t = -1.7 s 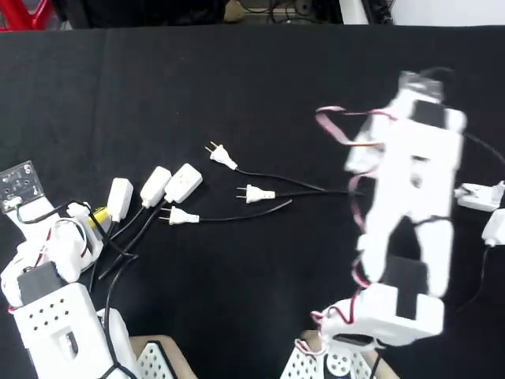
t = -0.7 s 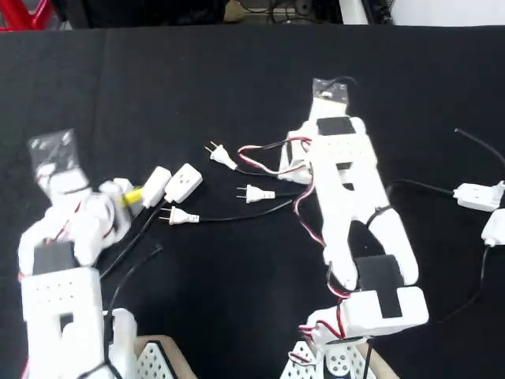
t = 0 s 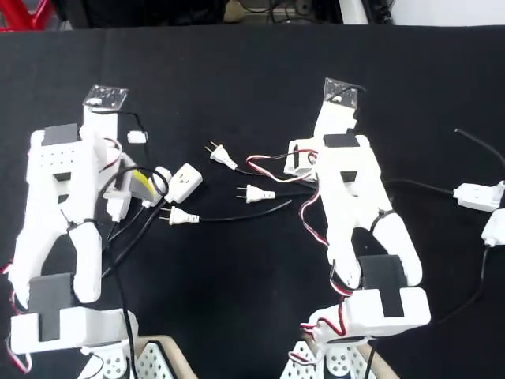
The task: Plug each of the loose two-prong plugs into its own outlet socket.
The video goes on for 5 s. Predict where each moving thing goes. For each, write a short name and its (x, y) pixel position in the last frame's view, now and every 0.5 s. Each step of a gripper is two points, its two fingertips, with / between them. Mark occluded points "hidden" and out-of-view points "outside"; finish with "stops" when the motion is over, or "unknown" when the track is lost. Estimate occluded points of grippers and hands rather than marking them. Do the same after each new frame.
white outlet socket with cord: (119, 199) (119, 199) (122, 199) hidden hidden hidden (189, 236) (190, 242) stops
left gripper: (151, 197)/(110, 188) (138, 204)/(102, 195) (137, 205)/(110, 197) (155, 218)/(132, 207) (178, 234)/(156, 219) (192, 242)/(172, 225) (195, 246)/(175, 229) (189, 254)/(172, 237) (171, 255)/(157, 242) (153, 256)/(142, 247) (142, 256)/(133, 249)
right gripper: (306, 180)/(314, 163) (306, 180)/(314, 163) (306, 180)/(314, 163) (308, 180)/(316, 162) (310, 179)/(318, 162) (312, 179)/(320, 162) (312, 179)/(320, 162) (305, 182)/(313, 165) (287, 191)/(296, 171) (269, 199)/(279, 178) (256, 204)/(266, 183)

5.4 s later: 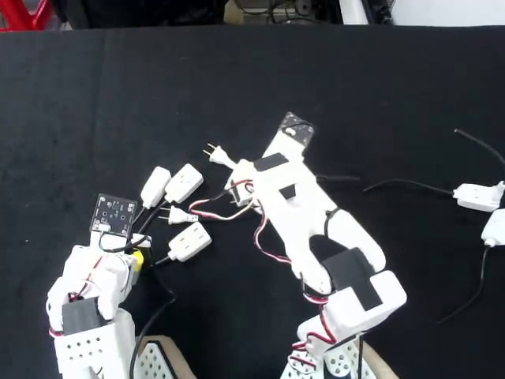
white two-prong plug with cord: (252, 196) (249, 194) (248, 193) (248, 191) (249, 190) hidden (217, 190) (209, 205) (202, 203) (200, 213) (200, 224)
left gripper: (142, 256)/(133, 249) (142, 256)/(133, 249) (142, 256)/(133, 249) (142, 256)/(133, 249) (143, 256)/(134, 249) (156, 256)/(145, 248) (185, 250)/(167, 237) (198, 224)/(165, 216) (199, 243)/(173, 229) (194, 232)/(166, 229) (186, 229)/(160, 229)
right gripper: (252, 204)/(260, 186) (250, 202)/(257, 186) (249, 201)/(255, 184) (249, 199)/(255, 183) (246, 198)/(253, 184) (224, 196)/(238, 190) (208, 193)/(224, 194) (200, 209)/(216, 209) (194, 207)/(210, 208) (193, 213)/(206, 220) (193, 223)/(206, 229)

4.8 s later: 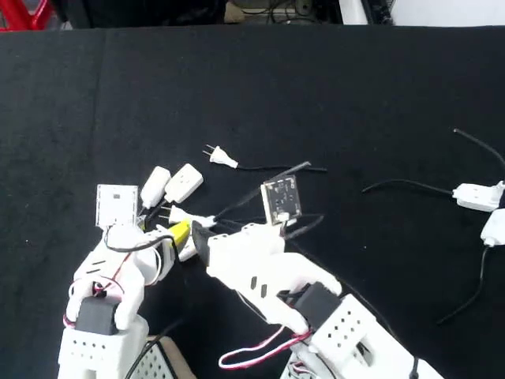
white outlet socket with cord: (184, 244) (186, 243) (187, 242) (188, 242) (187, 240) (205, 244) (244, 247) (282, 242) (287, 247) (287, 247) (288, 252)
white two-prong plug with cord: (200, 223) (200, 226) (200, 228) hidden (183, 220) (200, 223) (242, 223) (289, 219) (295, 228) (292, 231) (291, 237)
left gripper: (190, 222)/(159, 226) (182, 238)/(160, 233) (168, 251)/(155, 241) (143, 253)/(133, 248) stops
right gripper: (193, 221)/(206, 230) (193, 226)/(207, 229) (194, 231)/(208, 227) (191, 233)/(204, 222) (182, 228)/(196, 218) (194, 229)/(209, 220) (235, 229)/(251, 221) (282, 225)/(298, 218) (287, 233)/(303, 225) (285, 235)/(300, 228) (284, 241)/(300, 233)

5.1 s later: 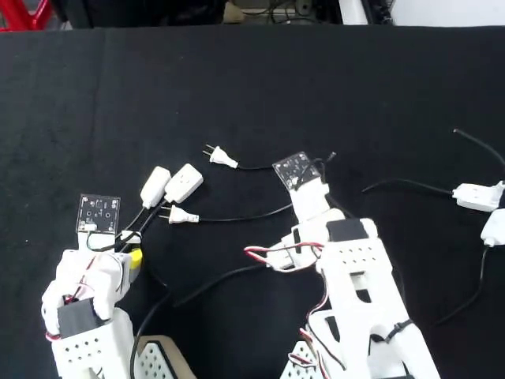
white outlet socket with cord: (288, 253) (344, 248) (400, 230) (416, 200) (402, 205) hidden (402, 205) stops
white two-prong plug with cord: (291, 239) hidden hidden (415, 183) (409, 185) hidden (409, 185) stops
white socket with inserted plug: (479, 197) (479, 197) (479, 193) (479, 178) (477, 172) stops
right gripper: (284, 242)/(300, 235) (341, 236)/(357, 231) (397, 216)/(413, 214) (410, 186)/(426, 184) (394, 179)/(414, 174) (349, 155)/(367, 141) (269, 164)/(282, 146) (235, 177)/(245, 156) (233, 193)/(242, 172) (205, 223)/(213, 202) (198, 226)/(208, 205)

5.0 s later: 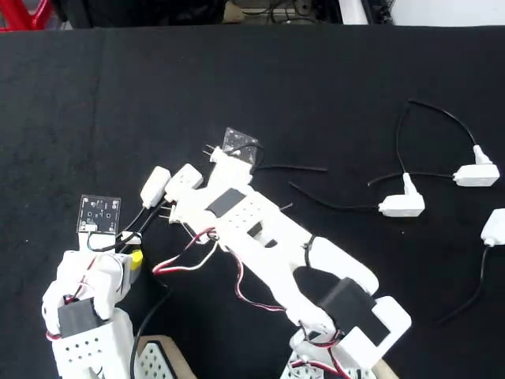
white outlet socket with cord: (155, 186) (155, 186) (155, 186) (155, 186) (155, 186) (144, 180) (144, 178) (141, 177) (135, 174) (137, 195) (154, 231)
left gripper: (142, 254)/(132, 249) (139, 249)/(129, 244) (149, 205)/(126, 212) (169, 210)/(133, 202) (163, 201)/(133, 189) (144, 196)/(128, 185) (133, 190)/(116, 181) (152, 192)/(122, 176) (146, 183)/(122, 171) (149, 201)/(126, 189) (162, 240)/(141, 224)
right gripper: (198, 226)/(208, 205) (206, 219)/(216, 198) (287, 182)/(298, 163) stops

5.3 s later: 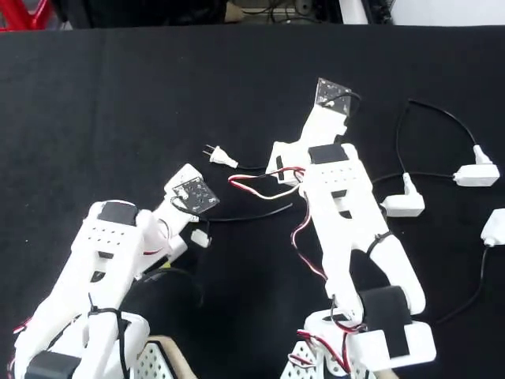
white outlet socket with cord: (166, 254) (164, 249) (161, 244) stops
left gripper: (170, 265)/(152, 246) (147, 246)/(125, 234) (124, 228)/(98, 222) (110, 222)/(83, 220) (109, 236)/(89, 234) (109, 245)/(92, 242) stops
right gripper: (287, 182)/(298, 163) (269, 190)/(279, 170) (251, 198)/(260, 178) (230, 208)/(239, 187) (204, 220)/(214, 198) (189, 226)/(199, 205) (192, 222)/(200, 204) (199, 220)/(206, 205) (204, 211)/(212, 192) (185, 215)/(193, 194) (178, 222)/(185, 203)

